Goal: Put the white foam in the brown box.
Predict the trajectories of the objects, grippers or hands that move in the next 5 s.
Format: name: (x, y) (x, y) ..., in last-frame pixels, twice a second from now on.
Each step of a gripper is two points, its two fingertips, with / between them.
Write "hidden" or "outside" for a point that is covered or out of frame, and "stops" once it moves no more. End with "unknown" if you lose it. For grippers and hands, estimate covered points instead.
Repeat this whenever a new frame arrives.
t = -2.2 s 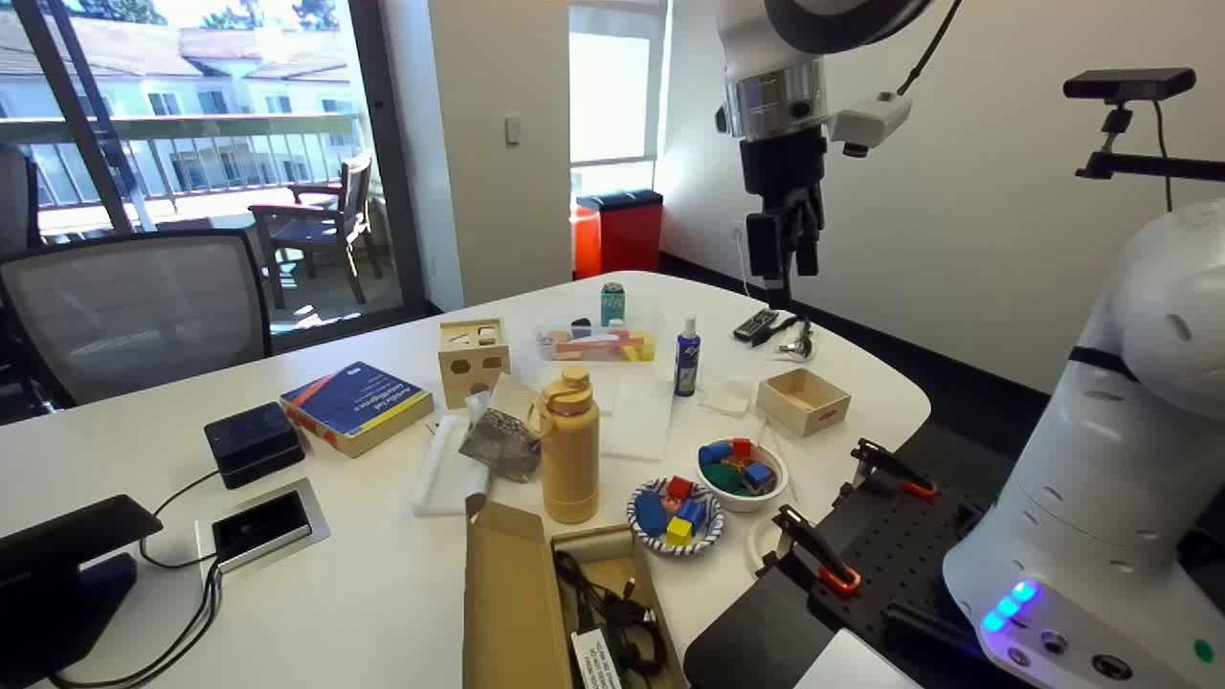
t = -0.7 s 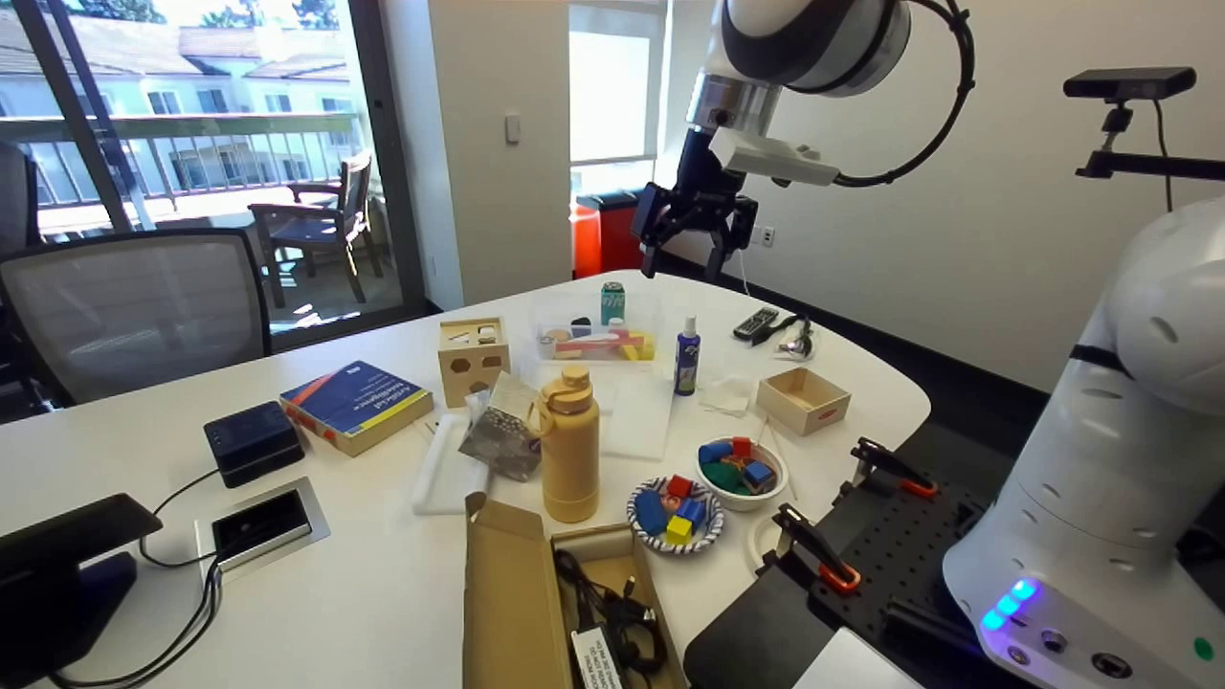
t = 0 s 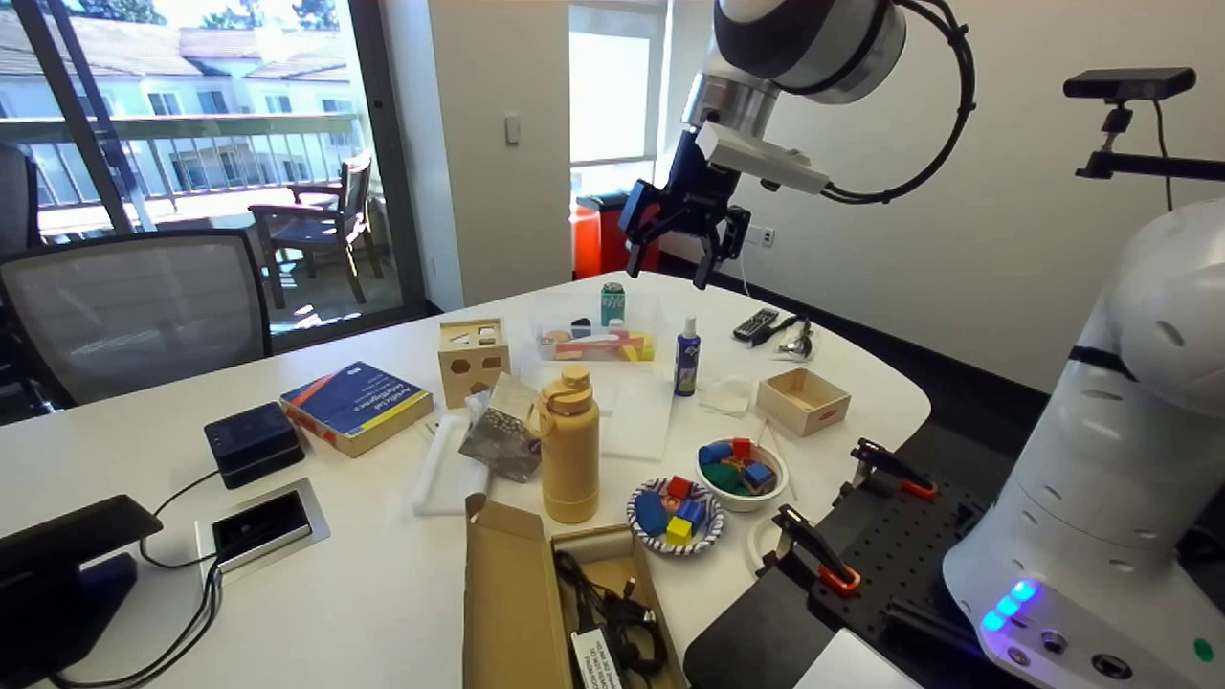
gripper: (695, 286)/(635, 275) (685, 279)/(626, 266) (688, 317)/(637, 305) (679, 385)/(631, 374) (689, 392)/(644, 378) (688, 401)/(646, 385) (681, 408)/(642, 391) (684, 420)/(645, 403) (677, 423)/(642, 407) (659, 414)/(642, 406) (646, 400)/(642, 398)

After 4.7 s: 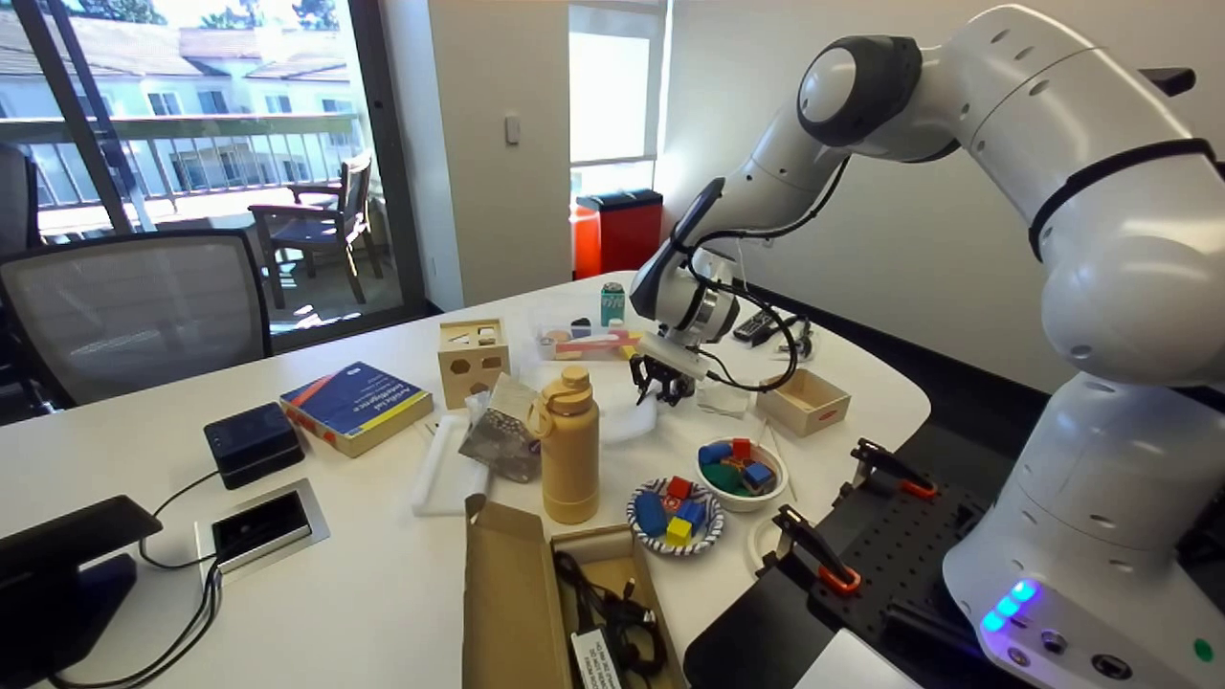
white foam sheet: (622, 404) (642, 419) (663, 435) (682, 450) (683, 451) (695, 448) (694, 445) (693, 473) (672, 524) (639, 565) (622, 584)
gripper: (649, 407)/(642, 404) (646, 392)/(642, 390) (655, 388)/(650, 385) (688, 426)/(682, 423) (671, 430)/(665, 428) (684, 435)/(678, 432) (680, 433)/(674, 430) (677, 451)/(671, 448) (662, 508)/(655, 506) (624, 536)/(618, 533) (615, 543)/(609, 540)

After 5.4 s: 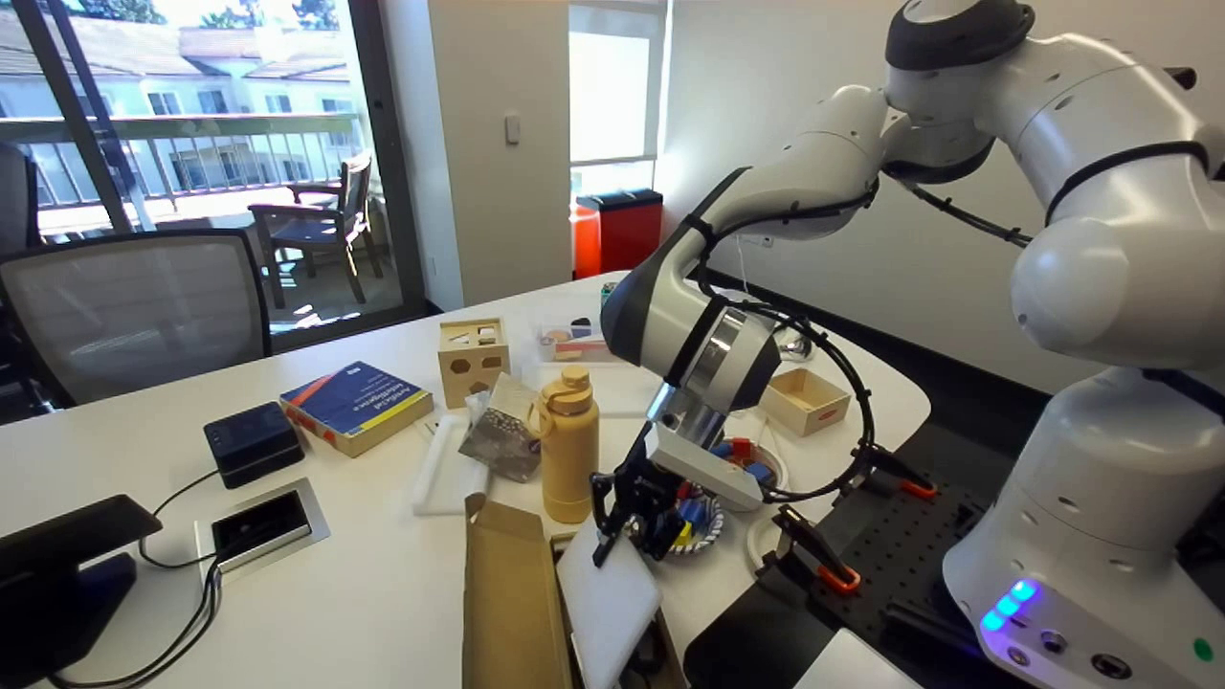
white foam sheet: (609, 599) (594, 600) (579, 600) (564, 599) (560, 573) (565, 556) (576, 572) (568, 572) (562, 573) (565, 588) (571, 602)
brown cardboard box with open lid: (567, 609) (553, 606) (539, 603) (526, 601) stops
gripper: (610, 567)/(604, 564) (596, 578)/(590, 575) (591, 584)/(584, 582) (572, 573)/(566, 570) (562, 534)/(556, 531) (570, 525)/(564, 522) (581, 540)/(574, 537) (566, 535)/(560, 532) (563, 542)/(557, 540) (572, 553)/(556, 547) (607, 599)/(556, 586)

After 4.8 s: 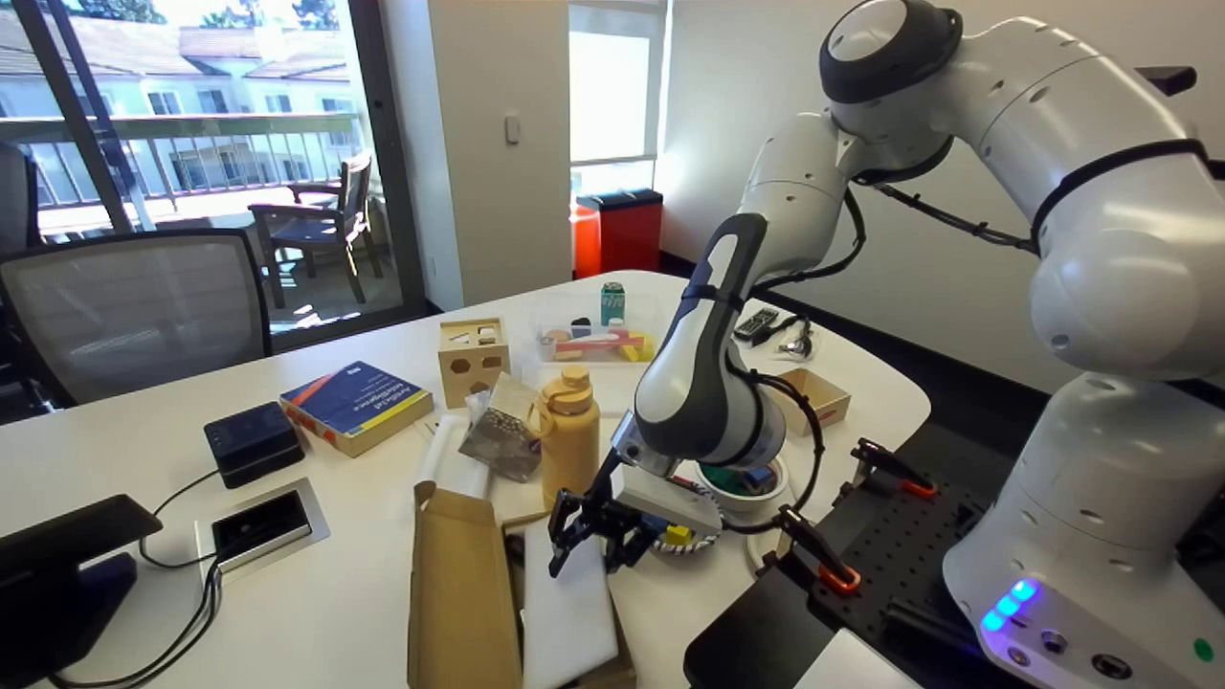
gripper: (594, 582)/(557, 572) (624, 618)/(562, 605) (639, 610)/(575, 600) (642, 580)/(580, 584) (640, 569)/(582, 587) (634, 571)/(577, 594) (622, 576)/(567, 602) (623, 571)/(567, 596) (623, 562)/(568, 586) (622, 543)/(567, 562) (567, 502)/(509, 509)

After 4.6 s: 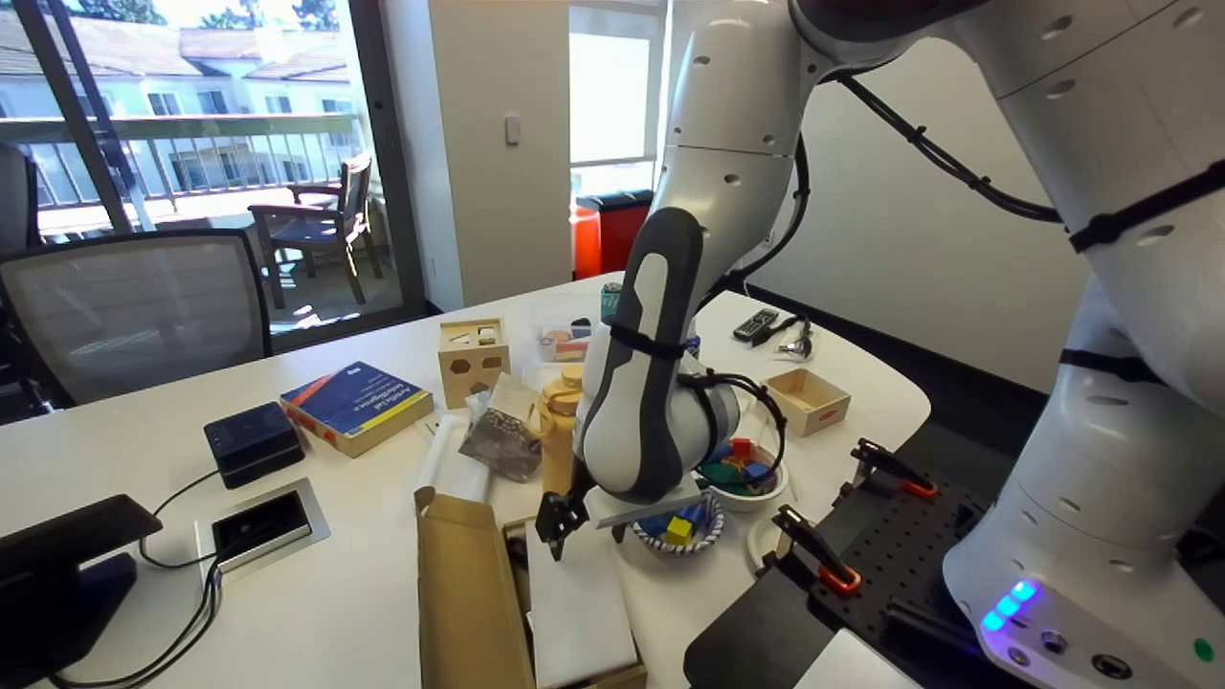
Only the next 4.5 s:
white foam sheet: (578, 597) (578, 597) (578, 597) (578, 597) (577, 597) (572, 599) (566, 600) (561, 601) (559, 603) (555, 615)
gripper: (614, 536)/(558, 553) (564, 499)/(507, 505) (587, 504)/(529, 507) (613, 506)/(556, 509) (612, 519)/(555, 522) (599, 528)/(542, 528) (588, 528)/(530, 527) (579, 530)/(521, 529) (575, 533)/(517, 532) (580, 561)/(516, 559)

